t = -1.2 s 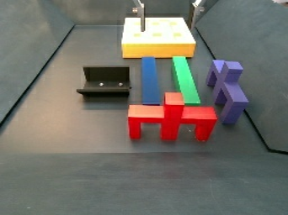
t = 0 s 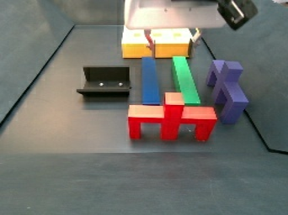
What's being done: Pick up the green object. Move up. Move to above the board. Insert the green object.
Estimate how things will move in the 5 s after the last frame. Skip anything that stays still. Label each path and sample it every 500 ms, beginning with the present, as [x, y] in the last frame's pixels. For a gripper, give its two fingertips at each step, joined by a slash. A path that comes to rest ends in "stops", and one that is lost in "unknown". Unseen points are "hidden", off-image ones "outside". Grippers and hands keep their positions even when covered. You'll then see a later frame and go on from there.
green rectangular bar: [184, 82] [185, 82] [185, 82] [185, 82] [188, 81] [188, 80] [188, 73] [191, 60] hidden hidden hidden
gripper: [153, 56]/[187, 54] [164, 68]/[196, 66] [166, 79]/[196, 77] [174, 81]/[188, 80] [178, 79]/[192, 78] [177, 79]/[190, 79] [174, 77]/[187, 76] [181, 42]/[197, 41] outside outside outside

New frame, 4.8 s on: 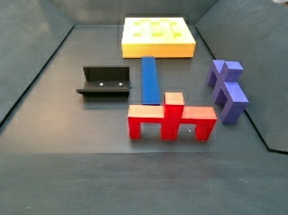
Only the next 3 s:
gripper: outside outside outside outside [158, 3]/[169, 3] [160, 14]/[171, 14] [161, 22]/[171, 22]

